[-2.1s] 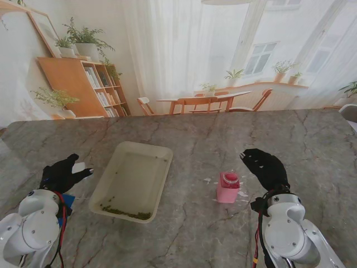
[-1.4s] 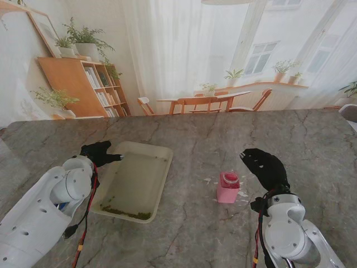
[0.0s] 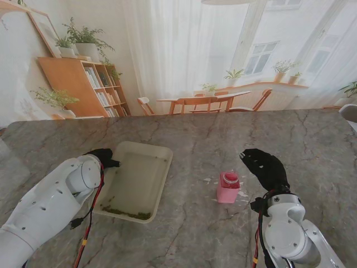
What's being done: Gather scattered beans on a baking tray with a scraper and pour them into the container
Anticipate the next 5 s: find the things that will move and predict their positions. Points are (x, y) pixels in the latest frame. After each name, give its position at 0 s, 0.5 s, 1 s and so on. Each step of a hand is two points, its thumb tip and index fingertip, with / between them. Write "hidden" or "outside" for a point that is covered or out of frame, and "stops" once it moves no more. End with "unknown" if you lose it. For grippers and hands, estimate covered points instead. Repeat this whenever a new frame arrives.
beige baking tray: (133, 181) (132, 180) (130, 178) (133, 180) (138, 176) (139, 171) (143, 160) (150, 138) (163, 113) (180, 102) (189, 103)
green beans: (128, 213) (126, 212) (124, 211) (132, 213) (150, 203) (154, 196) (158, 187) (164, 168) (180, 147) (195, 140) (199, 142)
left robot hand: (119, 164)/(111, 152) (117, 162)/(109, 151) (115, 159)/(107, 149) (118, 162)/(108, 155) (116, 165)/(106, 161) (117, 160)/(106, 156) (121, 146)/(111, 140) (128, 121)/(117, 113) (141, 98)/(128, 90) (157, 85)/(145, 78) (167, 83)/(156, 74)
right robot hand: (240, 156)/(244, 151) (241, 156)/(245, 151) (242, 155)/(245, 151) (243, 155)/(246, 151) (243, 155)/(246, 151) (242, 156)/(246, 152) (243, 153)/(246, 149) (240, 135)/(243, 131) (237, 126)/(240, 121) (232, 133)/(235, 127) (221, 133)/(223, 127)

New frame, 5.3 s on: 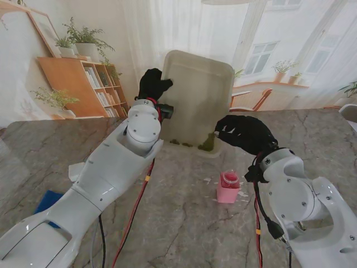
beige baking tray: (194, 104) (201, 102) (209, 101) (214, 103) (217, 105) (219, 107) (222, 109) (224, 112) (225, 113) (228, 113) (236, 110)
green beans: (201, 143) (206, 142) (212, 144) (216, 147) (218, 149) (220, 151) (221, 154) (222, 158) (222, 160) (222, 159) (224, 157)
left robot hand: (172, 82)/(161, 73) (180, 79)/(169, 69) (187, 78)/(178, 68) (192, 80)/(182, 69) (195, 81)/(185, 70) (198, 83)/(188, 72) (201, 84)/(191, 74) (202, 87)/(192, 76) (202, 88)/(192, 77) (208, 87)/(199, 74) (216, 83)/(209, 69)
right robot hand: (215, 133)/(217, 127) (221, 131)/(223, 125) (225, 136)/(226, 130) (226, 140)/(228, 133) (230, 140)/(231, 134) (234, 142)/(234, 136) (237, 148)/(237, 142) (237, 153)/(237, 147) (237, 156)/(237, 150) (237, 160)/(237, 154) (240, 161)/(240, 155)

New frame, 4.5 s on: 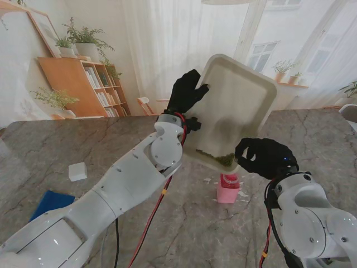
beige baking tray: (228, 113) (236, 110) (239, 110) (240, 110) (241, 112) (241, 113) (243, 113) (245, 113) (246, 114) stops
green beans: (222, 159) (224, 157) (225, 158) (226, 159) (225, 161) (226, 162) stops
left robot hand: (208, 87)/(199, 74) (216, 83)/(209, 69) (220, 82)/(214, 68) (222, 82)/(216, 68) (222, 84)/(215, 70) (223, 85)/(215, 71) (225, 85)/(217, 71) (227, 85)/(220, 71) (228, 85)/(221, 71) stops
right robot hand: (237, 160)/(237, 154) (240, 161)/(240, 155) (240, 161)/(240, 155) (240, 161)/(240, 155) (238, 164)/(237, 157) (236, 166)/(235, 160) (236, 168)/(235, 162) (236, 169)/(235, 163) stops

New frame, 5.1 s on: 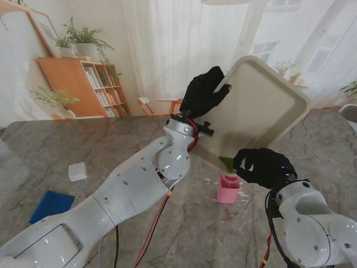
left robot hand: (230, 87)/(223, 73) (231, 88)/(226, 74) (231, 87)/(226, 73) (233, 88)/(227, 74) (232, 88)/(226, 75) (232, 88)/(226, 75) (233, 88)/(227, 75) (233, 88)/(227, 76) (233, 88)/(228, 77) stops

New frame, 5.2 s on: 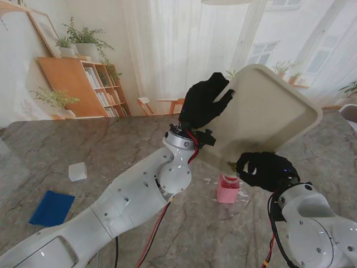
beige baking tray: (253, 119) (251, 121) (251, 121) (252, 119) (253, 119) (254, 118) (252, 114) (245, 109) (227, 106) (193, 103) (164, 128)
left robot hand: (233, 92)/(228, 80) (232, 93)/(226, 82) (231, 93)/(226, 82) (232, 91)/(227, 80) (233, 91)/(227, 80) (233, 90)/(226, 78) (231, 85)/(222, 71) (227, 80)/(217, 65) (213, 76)/(205, 61) (177, 75)/(168, 60) (148, 101)/(140, 89)
right robot hand: (238, 175)/(238, 169) (238, 175)/(238, 169) (238, 175)/(238, 169) (238, 174)/(238, 169) (238, 174)/(238, 169) (238, 174)/(238, 168) (239, 173)/(239, 167) (239, 170)/(239, 164) (244, 160)/(244, 155) (257, 157)/(259, 152) (260, 154)/(261, 149)

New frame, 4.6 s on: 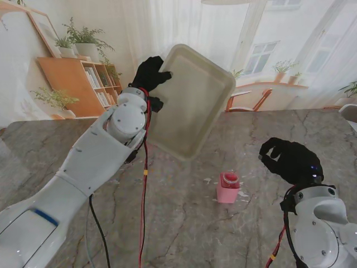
beige baking tray: (187, 102) (160, 133) (155, 156) (165, 167) (173, 170) stops
left robot hand: (171, 74)/(162, 60) (144, 106)/(136, 94) (139, 131)/(129, 121) (155, 142)/(146, 132) (163, 145)/(156, 135) (165, 142)/(157, 133) (159, 129)/(147, 112) (156, 151)/(150, 128) (159, 158)/(154, 137) stops
right robot hand: (259, 157)/(261, 151) (260, 153)/(261, 149) (254, 153)/(256, 149) (250, 156)/(252, 152) (247, 158)/(248, 154) (245, 158)/(247, 154) (246, 158)/(247, 153) (248, 165)/(250, 153) (248, 183)/(251, 158) (240, 190)/(242, 161) (234, 194)/(233, 163)

